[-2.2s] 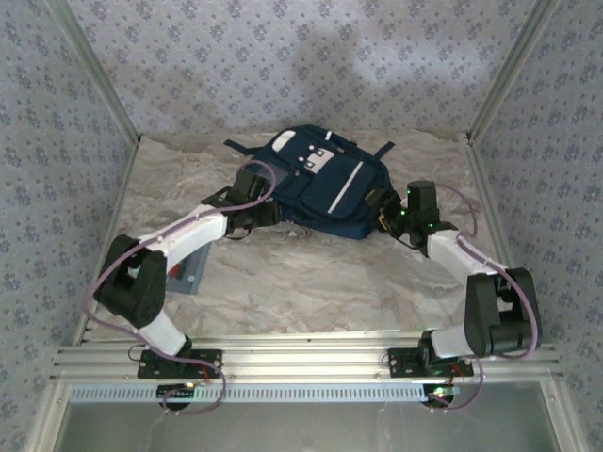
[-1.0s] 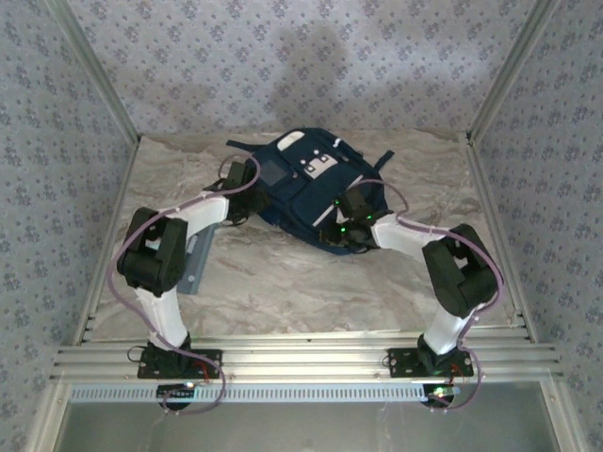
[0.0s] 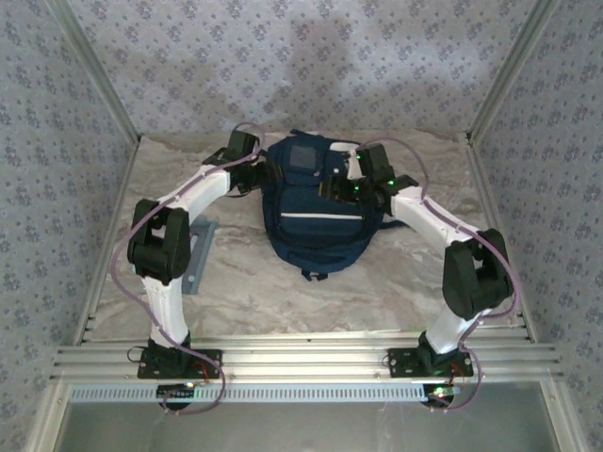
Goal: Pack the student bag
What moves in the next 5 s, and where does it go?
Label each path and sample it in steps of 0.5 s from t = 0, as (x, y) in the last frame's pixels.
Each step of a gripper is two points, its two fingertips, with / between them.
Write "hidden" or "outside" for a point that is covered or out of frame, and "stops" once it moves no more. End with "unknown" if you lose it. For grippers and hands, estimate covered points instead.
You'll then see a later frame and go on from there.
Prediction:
navy blue backpack: (322, 201) (322, 201) (322, 201) (320, 199) (309, 193) (309, 198) (311, 202) (313, 203) stops
left gripper: (282, 171)/(282, 176) (329, 185)/(326, 193) (376, 199)/(370, 210) (368, 223)/(357, 232) (347, 227)/(338, 231) (340, 223)/(335, 227) (342, 220)/(339, 224) (344, 215)/(342, 220) (346, 210)/(344, 215) (348, 205)/(347, 209) (351, 202)/(350, 207)
right gripper: (319, 186)/(320, 194) (355, 193)/(356, 200) (391, 200)/(392, 207) (399, 203)/(400, 209) (392, 198)/(393, 205) (368, 186)/(370, 196) (365, 190)/(367, 201) (362, 196)/(363, 207) (358, 206)/(359, 217) (354, 216)/(356, 227) (370, 202)/(374, 214)

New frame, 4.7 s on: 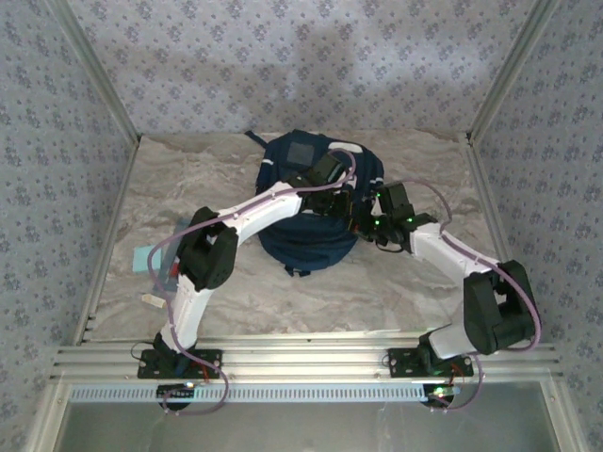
right gripper: (352, 219)/(354, 231) (367, 193)/(372, 205) (360, 184)/(368, 196) (356, 193)/(366, 205) (352, 201)/(362, 210) (354, 205)/(361, 213) (358, 206)/(366, 216) (362, 207)/(372, 219) (364, 205)/(374, 218) (362, 200)/(372, 211) (359, 198)/(368, 208)

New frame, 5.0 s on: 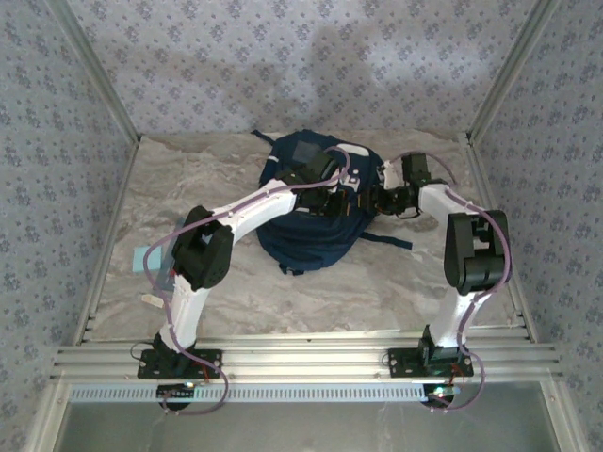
left gripper: (349, 202)/(348, 207) (347, 203)/(346, 208) (347, 203)/(346, 208) (345, 202)/(344, 207) (345, 198)/(344, 203) (347, 193)/(347, 198) (350, 187)/(350, 192) (352, 187)/(352, 191) (357, 206)/(354, 215) (359, 224)/(351, 234) (357, 230)/(345, 238)
right gripper: (359, 198)/(368, 208) (358, 205)/(368, 217) (360, 209)/(364, 217) (350, 220)/(354, 227) (340, 226)/(345, 233) (330, 230)/(337, 237) (320, 234)/(329, 241) (346, 227)/(352, 235) (369, 228)/(373, 235) (378, 230)/(381, 237) (377, 229)/(380, 237)

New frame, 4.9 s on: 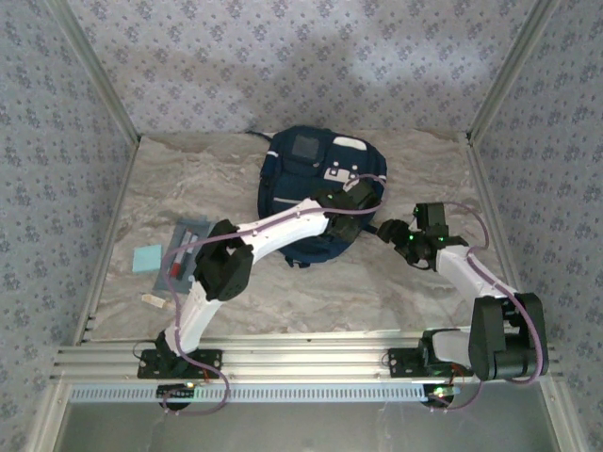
navy blue backpack: (319, 192) (319, 192) (319, 192) (320, 192) (325, 190) (329, 188) (333, 186) (337, 185) stops
left gripper: (358, 231)/(345, 238) (354, 228)/(345, 235) (350, 226)/(345, 232) (345, 223)/(343, 229) (335, 220)/(334, 225) (325, 216)/(325, 221) (321, 212)/(321, 218) (340, 209)/(341, 214) (343, 208)/(344, 214) (320, 201)/(321, 206) (282, 202)/(279, 210)
right gripper: (379, 230)/(382, 237) (369, 226)/(375, 237) (359, 223)/(368, 237) (354, 217)/(365, 233) (366, 200)/(375, 213) (378, 184)/(385, 194) (384, 178)/(390, 189) (362, 216)/(377, 237) (365, 228)/(374, 244) (376, 231)/(382, 239) (359, 224)/(363, 232)

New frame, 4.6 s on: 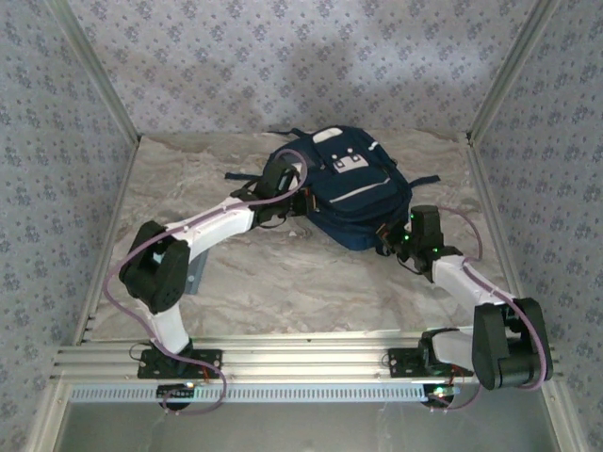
translucent pencil pouch with markers: (186, 256) (186, 256) (186, 256) (186, 256) (193, 258) (228, 263) (249, 266) (249, 265) (244, 266) (263, 266) (279, 254)
left gripper: (314, 199)/(315, 204) (274, 202)/(269, 212) (235, 206)/(224, 219) (196, 210)/(179, 226) (207, 222)/(186, 243) (239, 225)/(216, 250) (249, 229)/(223, 254) (245, 247)/(219, 268) (250, 249)/(224, 269) (269, 250)/(240, 271) (273, 235)/(252, 253)
right gripper: (379, 231)/(383, 238) (354, 222)/(358, 230) (329, 214)/(333, 223) (304, 205)/(307, 215) (295, 213)/(298, 223) (285, 221)/(288, 231) (272, 230)/(274, 238) (261, 234)/(265, 240) (262, 232)/(265, 237) (266, 229)/(267, 234) (279, 217)/(281, 221)

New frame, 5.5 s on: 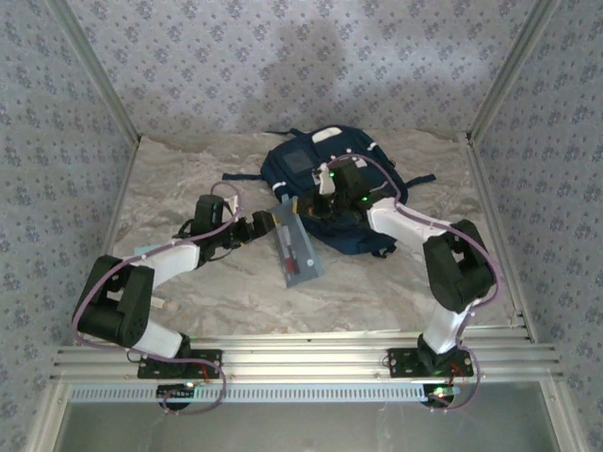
translucent pencil pouch with markers: (296, 242) (310, 214) (318, 198) (322, 197) (323, 196) (319, 181) (317, 169) (324, 167) (344, 170) (403, 177) (422, 188)
left gripper: (278, 220)/(263, 234) (298, 198)/(287, 205) (314, 189)/(307, 193) (319, 190)/(315, 193) (317, 188)/(314, 191) (310, 172)/(308, 176) (308, 159)/(306, 163) (314, 160)/(311, 169) (325, 167)/(321, 181) (346, 179)/(346, 190) (359, 203)/(353, 213)
right gripper: (293, 204)/(295, 208) (311, 182)/(313, 186) (320, 169)/(322, 173) (325, 166)/(327, 169) (326, 162)/(334, 173) (334, 168)/(351, 186) (332, 177)/(350, 199) (329, 178)/(341, 193) (344, 176)/(346, 181) (395, 183)/(398, 188) (413, 192)/(416, 197)

